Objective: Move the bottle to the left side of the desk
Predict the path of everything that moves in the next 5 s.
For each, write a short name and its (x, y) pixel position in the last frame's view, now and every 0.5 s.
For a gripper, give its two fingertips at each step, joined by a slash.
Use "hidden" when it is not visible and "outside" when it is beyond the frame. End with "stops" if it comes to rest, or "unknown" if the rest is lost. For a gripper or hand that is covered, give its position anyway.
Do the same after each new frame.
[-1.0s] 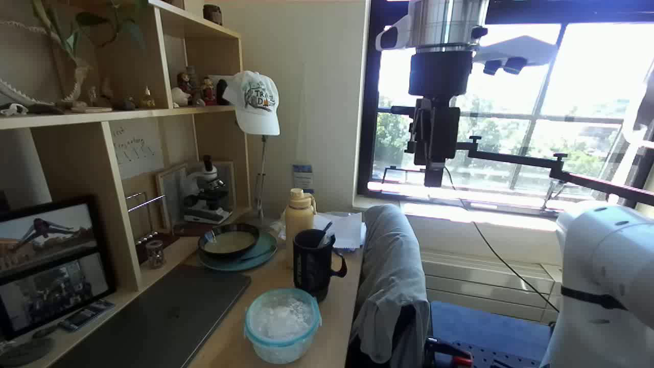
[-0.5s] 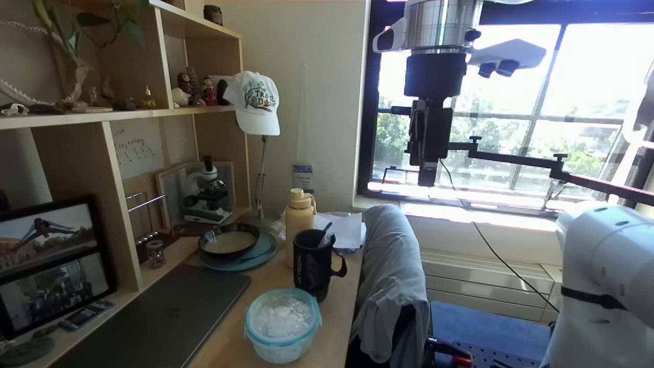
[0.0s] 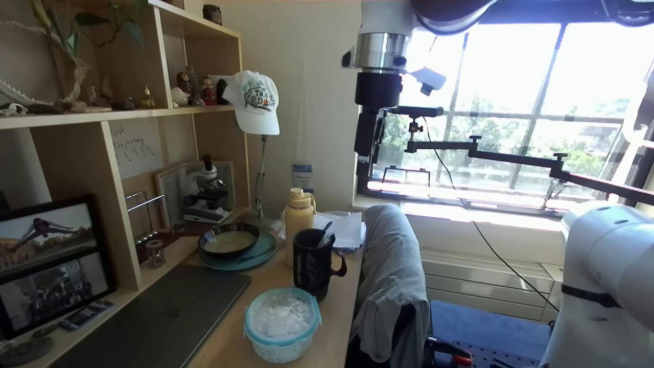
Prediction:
gripper: (370, 163)/(362, 175) (335, 158)/(317, 167) (320, 161)/(296, 168) (317, 166)/(292, 172) (317, 172)/(291, 177) (313, 180)/(288, 184) (311, 187)/(286, 191) (311, 191)/(288, 194) (304, 192)/(292, 194) (304, 193)/(292, 195) (305, 183)/(293, 186)

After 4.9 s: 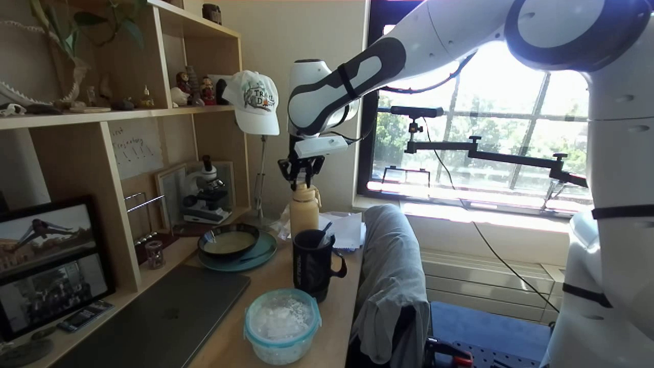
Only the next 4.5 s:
yellow water bottle: (305, 224) (295, 204) (264, 190) (218, 230) (192, 280) (199, 334) (211, 359) (217, 366) stops
gripper: (306, 185)/(294, 189) (297, 160)/(285, 164) (262, 140)/(247, 146) (206, 157)/(186, 167) (175, 201)/(151, 217) (186, 259)/(164, 281) (202, 304)/(184, 331) (206, 326)/(189, 355) (210, 309)/(180, 357) (223, 275)/(189, 325)

